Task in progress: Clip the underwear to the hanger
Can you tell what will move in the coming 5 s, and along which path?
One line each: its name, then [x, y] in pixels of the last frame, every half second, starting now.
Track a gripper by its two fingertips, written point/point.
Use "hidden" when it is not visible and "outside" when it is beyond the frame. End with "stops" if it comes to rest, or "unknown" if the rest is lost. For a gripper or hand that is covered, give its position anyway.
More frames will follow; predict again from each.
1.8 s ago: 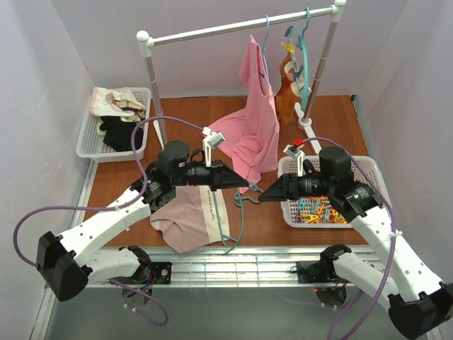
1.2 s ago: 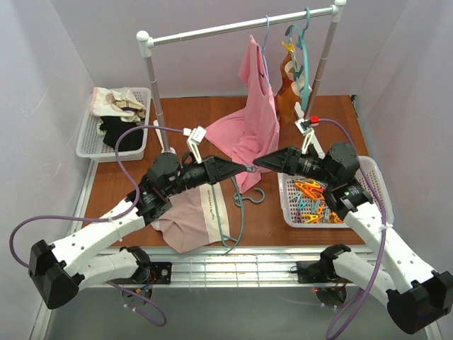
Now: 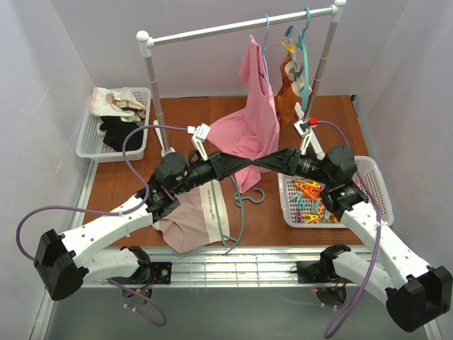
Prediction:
teal clothespin: [251, 163] [249, 165] [247, 170] [244, 181] [236, 196] [227, 189] [223, 180] [221, 176] [218, 178] stops
robot's left gripper: [253, 161]/[254, 161] [255, 162]/[259, 163] [238, 159]/[246, 159] [209, 171]/[224, 167] [199, 174]/[212, 170] [206, 173]/[217, 172] [205, 173]/[214, 172] [208, 175]/[215, 174] [209, 174]/[216, 174] [213, 175]/[218, 175] [216, 174]/[219, 174]
robot's right gripper: [251, 165]/[252, 165] [249, 168]/[249, 168] [249, 169]/[249, 169] [249, 181]/[249, 181] [239, 200]/[239, 200] [231, 191]/[231, 191] [225, 181]/[225, 181] [225, 176]/[225, 176] [222, 179]/[222, 179] stops

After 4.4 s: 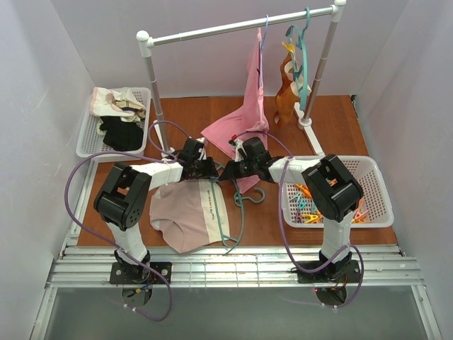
robot's left gripper: [212, 176]/[218, 175] [216, 174]/[219, 173] [216, 175]/[219, 174] [215, 177]/[221, 175] [211, 168]/[223, 166] [201, 171]/[214, 169] [193, 184]/[206, 182] [191, 186]/[204, 184] [188, 189]/[201, 187] [187, 192]/[200, 190] [190, 193]/[203, 190]
robot's right gripper: [219, 180]/[219, 180] [220, 179]/[220, 179] [220, 180]/[220, 179] [219, 181]/[228, 180] [223, 180]/[233, 178] [226, 194]/[236, 190] [245, 216]/[255, 210] [288, 178]/[303, 178] [322, 176]/[337, 181] [334, 184]/[345, 189] [336, 186]/[342, 189]

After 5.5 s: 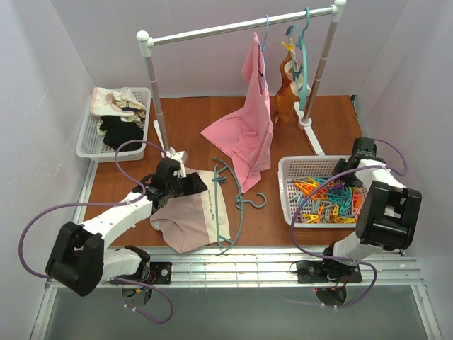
purple clothespin: [339, 186] [339, 186] [337, 186] [339, 184] [345, 182] [343, 177] [326, 165] [303, 153] [286, 152] [279, 155] [278, 156]
robot's left gripper: [194, 189]/[207, 187] [196, 188]/[209, 187] [196, 188]/[209, 186] [196, 188]/[209, 187] [197, 186]/[209, 185] [203, 174]/[216, 174] [235, 170]/[245, 171] [266, 168]/[274, 170] [279, 166]/[285, 167] [282, 163]/[287, 164] [284, 164]/[286, 165]
robot's right gripper: [336, 182]/[342, 185] [338, 185]/[340, 186] [338, 185]/[340, 186] [334, 187]/[335, 187] [343, 182]/[343, 182] [348, 172]/[348, 172] [326, 159]/[326, 159] [301, 144]/[301, 144] [282, 145]/[282, 145] [272, 149]/[272, 149] [270, 149]/[270, 149]

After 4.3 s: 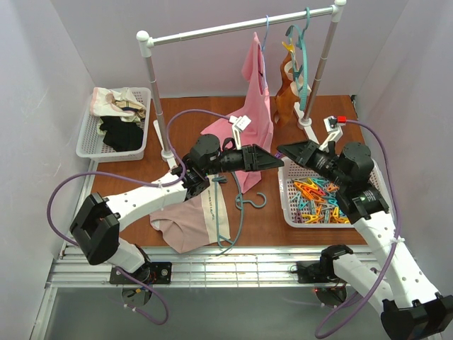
purple clothespin: [280, 154] [279, 155] [278, 156] [277, 157] [276, 160] [275, 167] [271, 172] [264, 168] [266, 176] [267, 181] [267, 182]
robot's left gripper: [281, 162]/[286, 164] [284, 163]/[286, 164] [284, 164]/[287, 164] [285, 164]/[285, 164] [285, 168]/[286, 168] [279, 177]/[279, 177] [271, 183]/[271, 183] [262, 172]/[262, 172] [266, 179]/[266, 179] [264, 183]/[264, 183] [264, 183]/[264, 183]
robot's right gripper: [275, 148]/[275, 148] [271, 147]/[271, 147] [270, 154]/[270, 154] [270, 153]/[270, 153] [270, 153]/[274, 153] [272, 153]/[282, 153] [269, 168]/[278, 169] [267, 182]/[275, 185] [265, 177]/[272, 181] [264, 179]/[269, 182] [265, 180]/[266, 181]

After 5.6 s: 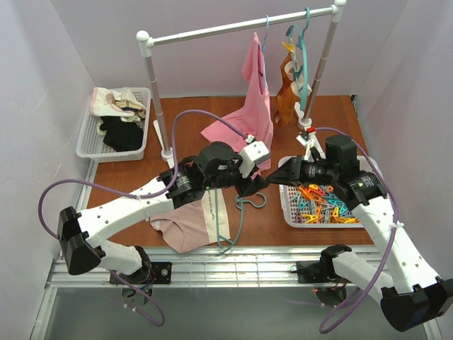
purple clothespin: [265, 183] [263, 188] [255, 197] [238, 211] [231, 213] [227, 213] [225, 215] [226, 216] [226, 215] [224, 214] [222, 213]
robot's left gripper: [259, 167]/[267, 181] [236, 169]/[248, 181] [214, 197]/[227, 201] [207, 209]/[217, 209] [213, 207]/[219, 207] [215, 207]/[219, 207] [213, 208]/[217, 209] [214, 210]/[218, 210] [217, 209]/[220, 209] stops
robot's right gripper: [265, 182]/[266, 182] [265, 181]/[265, 181] [253, 199]/[253, 199] [236, 211]/[236, 211] [228, 209]/[228, 209] [226, 206]/[226, 206] [226, 212]/[226, 212] [226, 212]/[226, 212] [227, 210]/[227, 210] [224, 209]/[224, 209] [223, 209]/[223, 209]

